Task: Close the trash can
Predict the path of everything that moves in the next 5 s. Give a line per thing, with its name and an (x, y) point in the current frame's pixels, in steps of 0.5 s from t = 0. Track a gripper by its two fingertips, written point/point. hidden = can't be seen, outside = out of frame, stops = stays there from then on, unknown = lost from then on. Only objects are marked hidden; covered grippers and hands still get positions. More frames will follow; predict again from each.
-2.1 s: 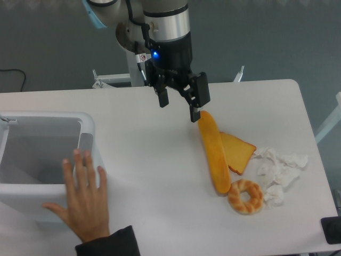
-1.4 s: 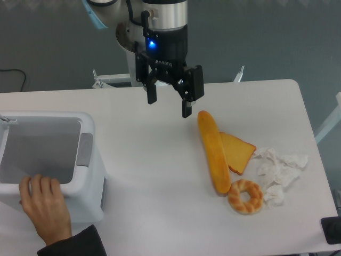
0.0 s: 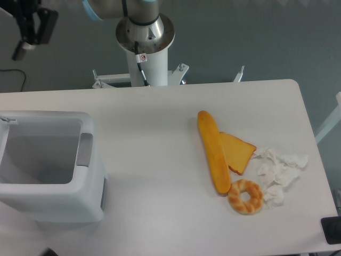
gripper: (10, 57)/outside outside outside outside outside outside outside outside outside outside outside

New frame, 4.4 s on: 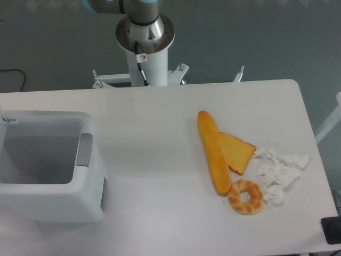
white trash can lid: hidden (1, 122) (8, 129) (20, 140) (28, 146) (31, 146) (33, 147) (35, 148) (36, 148) stops
gripper: outside outside outside (16, 129)/outside (43, 137)/(1, 115) (49, 138)/(8, 117) (56, 140)/(15, 120) (59, 143)/(18, 124) (68, 148)/(28, 130) (69, 151)/(29, 134) (70, 152)/(30, 135)

